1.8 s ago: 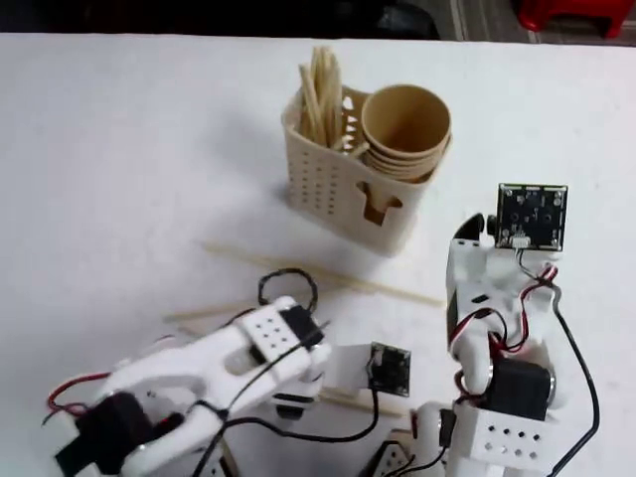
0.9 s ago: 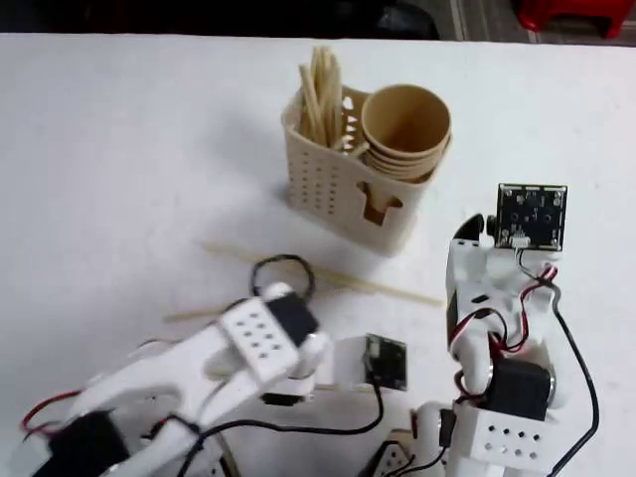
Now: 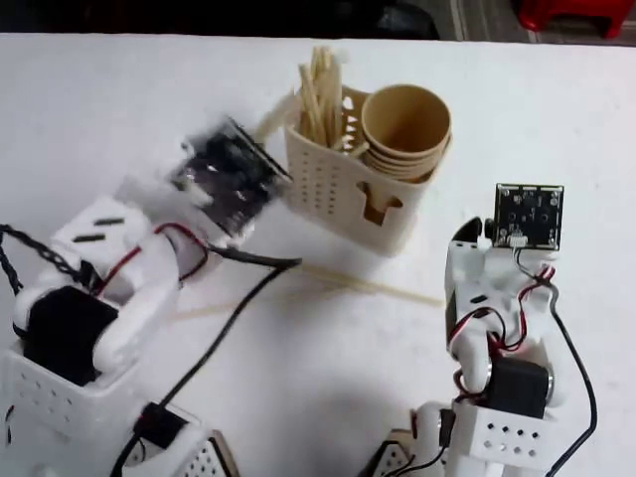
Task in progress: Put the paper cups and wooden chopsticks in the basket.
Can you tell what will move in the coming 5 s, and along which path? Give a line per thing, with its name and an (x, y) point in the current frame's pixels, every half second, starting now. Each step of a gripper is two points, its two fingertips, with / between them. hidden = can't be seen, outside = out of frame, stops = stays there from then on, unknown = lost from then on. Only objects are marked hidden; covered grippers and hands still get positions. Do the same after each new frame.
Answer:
wooden chopstick: (260, 133) (306, 65) (322, 48) (304, 118) (301, 131) stops
left gripper: (242, 137)/(253, 147) (300, 46)/(317, 55) (319, 22)/(340, 31) (227, 33)/(286, 46) (111, 123)/(165, 128) (94, 235)/(121, 231) (103, 257)/(123, 254) stops
right gripper: (478, 218)/(491, 219) (477, 220)/(490, 221) (471, 220)/(484, 221) (469, 220)/(482, 221) (458, 220)/(474, 221) (378, 260)/(399, 249) (298, 310)/(323, 276) (276, 306)/(296, 264) stops

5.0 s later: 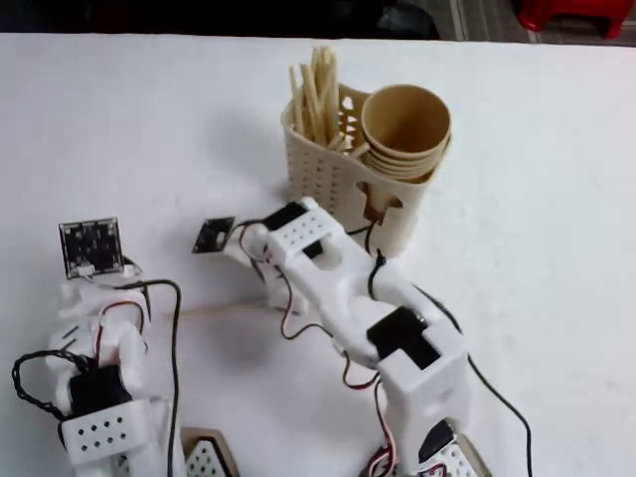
wooden chopstick: (255, 303) (261, 280) (260, 265) (258, 272) (258, 272) (258, 272) (258, 272) (258, 272) (258, 272) (258, 272) (258, 258)
wooden chopstick: (288, 268) (292, 267) (297, 269) (303, 273) hidden hidden hidden (336, 117) stops
wooden chopstick: hidden (352, 271) (347, 282) (346, 288) hidden hidden hidden (355, 127) stops
right gripper: (278, 303)/(294, 263) (280, 282)/(289, 261) (279, 269)/(285, 258) (270, 241)/(278, 231) (250, 125)/(263, 117) (258, 30)/(274, 24) (295, 36)/(314, 29) (273, 113)/(303, 96) (254, 239)/(283, 213) (249, 276)/(270, 250) (242, 264)/(261, 240)

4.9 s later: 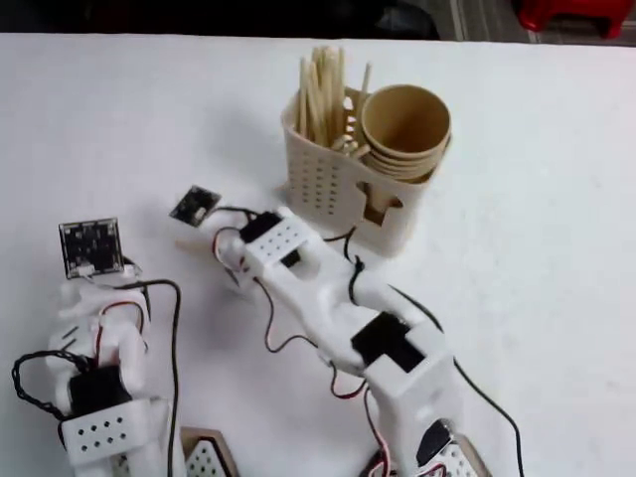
wooden chopstick: (258, 272) (259, 201) (259, 130) (259, 59) (297, 64) (319, 98) (324, 119) stops
left gripper: (103, 257)/(123, 254) (103, 257)/(123, 254) (103, 257)/(123, 254) (103, 257)/(123, 254) (103, 257)/(123, 254) (96, 259)/(115, 256) (96, 259)/(114, 257) (132, 261)/(149, 261) (187, 263)/(203, 266) (193, 304)/(207, 308) (193, 316)/(207, 320)
right gripper: (241, 280)/(261, 254) (243, 201)/(261, 182) (244, 122)/(261, 110) (245, 43)/(261, 38) (291, 55)/(305, 52) (324, 99)/(350, 90) (358, 183)/(386, 173) (382, 244)/(402, 238) (396, 282)/(410, 279) (397, 318)/(410, 315) (397, 328)/(410, 325)

